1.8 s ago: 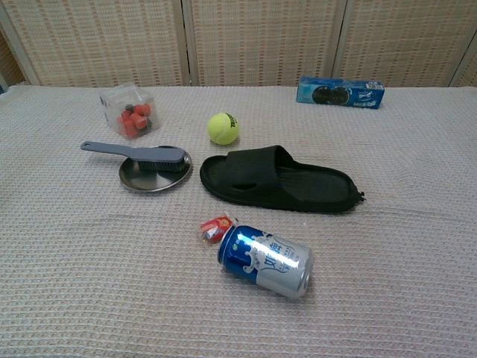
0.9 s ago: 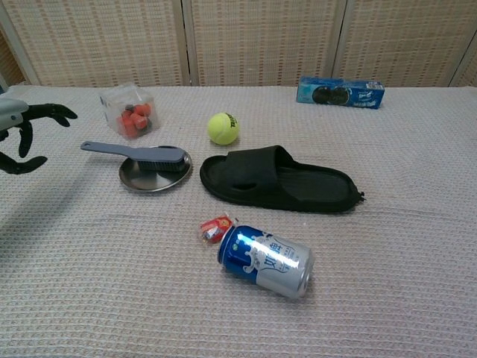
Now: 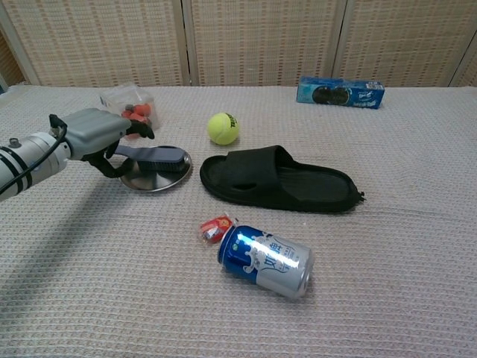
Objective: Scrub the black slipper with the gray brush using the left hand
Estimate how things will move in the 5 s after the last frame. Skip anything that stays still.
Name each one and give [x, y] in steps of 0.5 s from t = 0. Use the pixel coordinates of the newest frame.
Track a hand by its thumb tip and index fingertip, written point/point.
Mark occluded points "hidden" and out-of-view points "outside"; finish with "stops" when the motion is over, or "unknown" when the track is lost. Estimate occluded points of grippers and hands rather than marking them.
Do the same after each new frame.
gray brush: [137, 156] [137, 156] [136, 157] [131, 154] [129, 148] [129, 137] [133, 128] [164, 130] [192, 133] [177, 139] [195, 152]
left robot hand: [132, 161]/[154, 137] [139, 169]/[159, 145] [140, 168]/[156, 150] [137, 165]/[151, 148] [134, 158]/[148, 140] [134, 148]/[147, 129] [138, 139]/[150, 120] [168, 141]/[181, 122] [197, 144]/[209, 122] [184, 148]/[195, 127] [201, 162]/[213, 139]
right robot hand: outside outside outside outside outside [439, 204]/[385, 166] [370, 201]/[323, 174] [359, 212]/[312, 186] [359, 210]/[312, 186] [367, 199]/[317, 175] [381, 191]/[329, 168]

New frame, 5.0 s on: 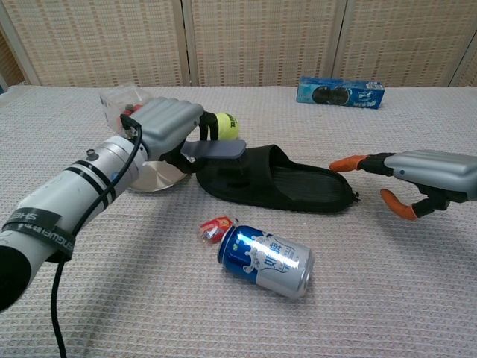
gray brush: [196, 153] [206, 157] [213, 158] [201, 154] [202, 154] [211, 157] [199, 153] [226, 163] [213, 159] [203, 154] [145, 139]
left robot hand: [202, 163]/[214, 140] [206, 166]/[224, 144] [208, 167]/[229, 145] [202, 164]/[218, 140] [203, 164]/[220, 140] [208, 168]/[230, 144] [202, 165]/[218, 139] [220, 173]/[244, 149] [209, 169]/[232, 144] [200, 164]/[226, 136] [154, 148]/[168, 125]
right robot hand: [382, 191]/[330, 167] [379, 197]/[329, 174] [374, 199]/[324, 176] [374, 203]/[323, 181] [374, 205]/[323, 183] [374, 204]/[323, 183] [375, 204]/[325, 182] [374, 203]/[323, 181] [376, 206]/[324, 183] [378, 200]/[328, 177] [410, 164]/[356, 139]

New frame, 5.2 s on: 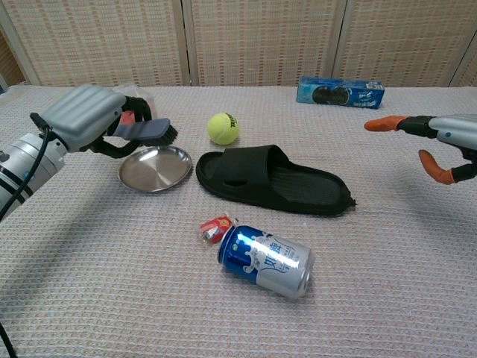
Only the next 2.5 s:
gray brush: [125, 134] [104, 163] [104, 160] [102, 162] stops
left robot hand: [138, 142]/[148, 121] [121, 173]/[134, 150] [136, 175]/[161, 135] [132, 168]/[158, 115] [116, 158]/[139, 94] outside
right robot hand: [420, 151]/[365, 126] [454, 99]/[385, 65] [455, 104]/[386, 70] [467, 96]/[416, 57] [476, 93]/[453, 48] outside

